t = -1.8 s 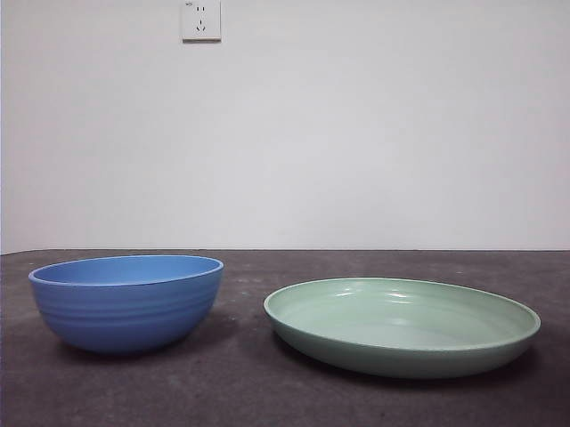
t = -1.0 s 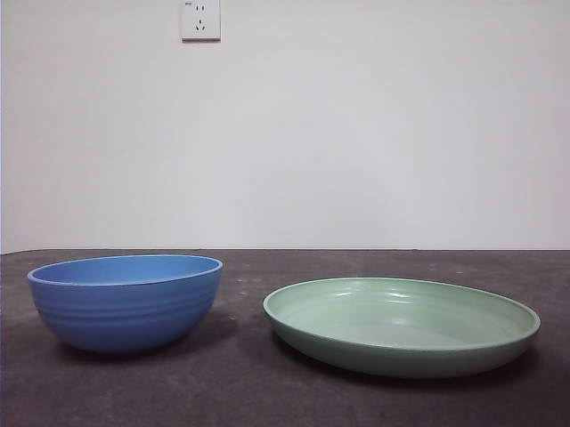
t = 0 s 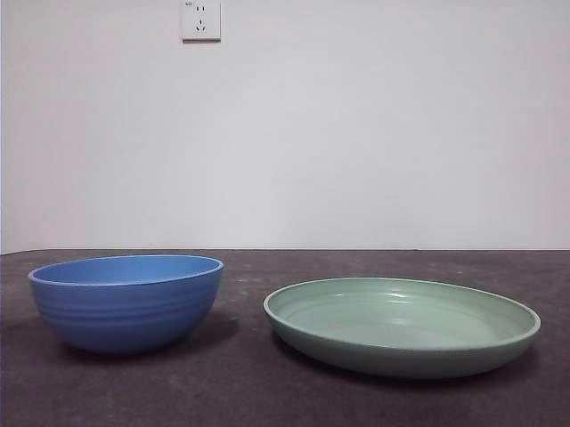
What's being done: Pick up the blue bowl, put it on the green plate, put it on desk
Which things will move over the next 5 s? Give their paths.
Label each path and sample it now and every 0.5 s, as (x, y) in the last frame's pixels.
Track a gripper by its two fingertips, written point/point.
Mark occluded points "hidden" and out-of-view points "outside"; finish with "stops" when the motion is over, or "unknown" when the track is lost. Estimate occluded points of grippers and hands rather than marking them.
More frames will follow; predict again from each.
blue bowl: (126, 303) (126, 303) (126, 303) (126, 303) (126, 303) (126, 303) (126, 303) (113, 302) (171, 230) (295, 198) (383, 256)
left gripper: outside outside outside (13, 96)/(89, 20) (6, 178)/(93, 115) (1, 287)/(100, 239) (8, 331)/(93, 297) (37, 310)/(56, 306) (100, 232)/(114, 228) (228, 205)/(238, 200) (305, 249)/(317, 246)
right gripper: outside outside (561, 48)/(568, 102) (552, 44)/(568, 99) stops

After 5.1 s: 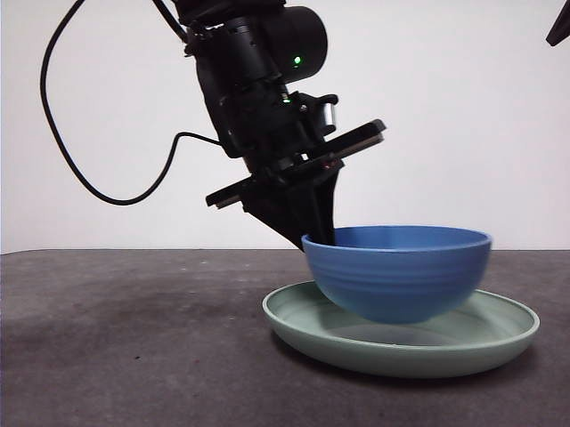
blue bowl: (397, 273) (404, 285) (402, 295) stops
left gripper: (316, 261)/(330, 259) (324, 269)/(337, 269) (307, 275)/(369, 269) (260, 200)/(353, 177) outside outside outside outside outside outside outside
right gripper: (549, 43)/(568, 98) (549, 43)/(568, 98) (550, 44)/(568, 98) (550, 44)/(568, 98) (554, 49)/(568, 103) (534, 34)/(568, 93) (531, 21)/(568, 85) (532, 16)/(568, 81) (545, 107)/(568, 150) (519, 228)/(568, 259) (496, 292)/(550, 312)

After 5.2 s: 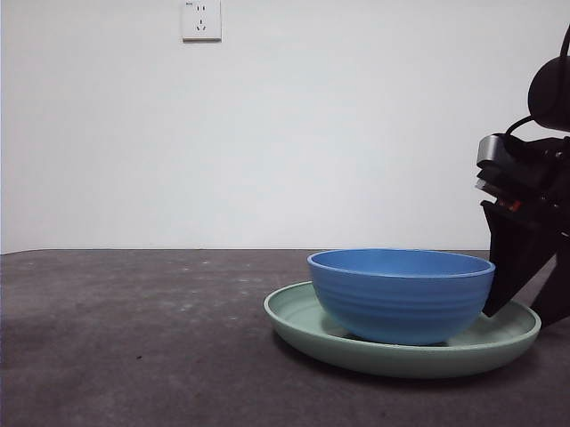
blue bowl: (402, 296) (405, 295) (364, 252) (283, 219) (246, 291) stops
green plate: (402, 326) (407, 328) (364, 283) (279, 250) (242, 322) stops
right gripper: (488, 314)/(538, 327) (502, 321)/(518, 325) (457, 266)/(471, 269) (378, 238)/(391, 239) (346, 297)/(365, 301) (339, 247)/(392, 277) (380, 127)/(468, 175) outside outside outside outside

